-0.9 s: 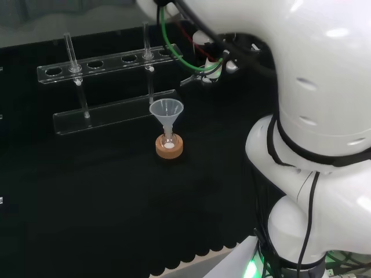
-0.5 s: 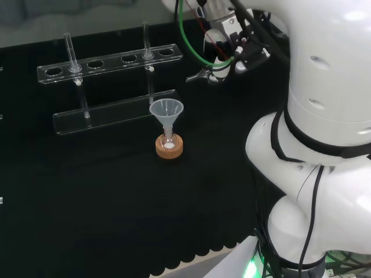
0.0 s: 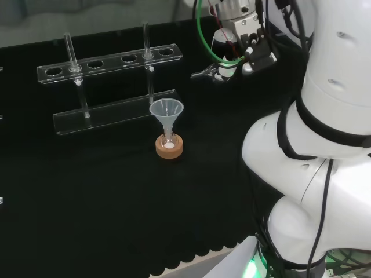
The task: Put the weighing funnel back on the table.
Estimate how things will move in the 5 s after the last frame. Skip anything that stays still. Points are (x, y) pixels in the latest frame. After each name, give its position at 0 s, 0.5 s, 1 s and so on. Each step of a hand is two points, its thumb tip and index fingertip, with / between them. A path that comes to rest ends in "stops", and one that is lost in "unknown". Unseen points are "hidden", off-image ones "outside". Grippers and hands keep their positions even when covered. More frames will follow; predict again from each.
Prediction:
glass weighing funnel: (207, 72) (212, 71) (210, 86) (214, 94) (214, 101) (213, 104) stops
robot hand: (216, 76)/(219, 65) (220, 76)/(223, 65) (218, 90)/(221, 81) (221, 97)/(224, 88) (221, 105)/(224, 95) (220, 107)/(222, 97) (219, 109)/(221, 99) (219, 109)/(220, 99) (218, 107)/(218, 97) (220, 101)/(219, 89) (223, 96)/(222, 81)

